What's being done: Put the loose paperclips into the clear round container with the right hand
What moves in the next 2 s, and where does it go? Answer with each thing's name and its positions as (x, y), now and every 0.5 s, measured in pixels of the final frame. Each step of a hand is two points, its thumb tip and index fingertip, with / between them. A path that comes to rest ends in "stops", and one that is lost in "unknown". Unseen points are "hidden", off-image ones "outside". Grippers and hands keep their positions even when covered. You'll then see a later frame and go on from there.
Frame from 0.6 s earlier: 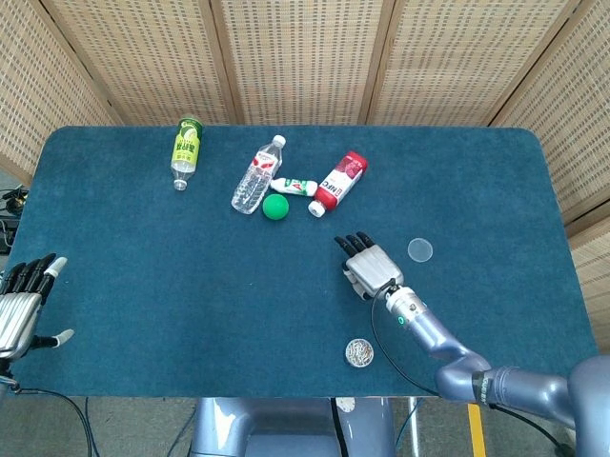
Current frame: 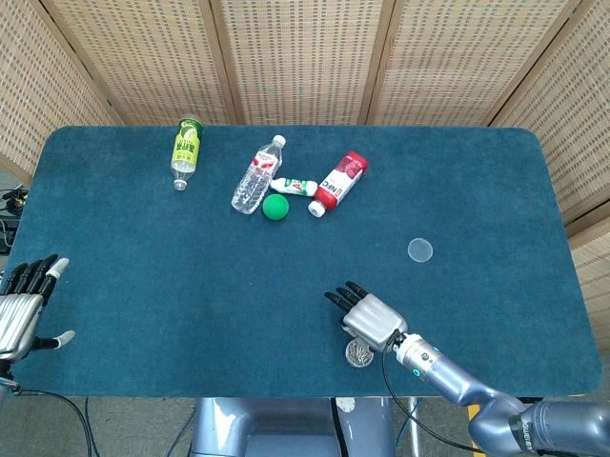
right robot hand: (344, 328)/(342, 322) (345, 346)/(344, 340) (348, 345)/(347, 339) (344, 341)/(342, 334) (369, 337)/(338, 299)

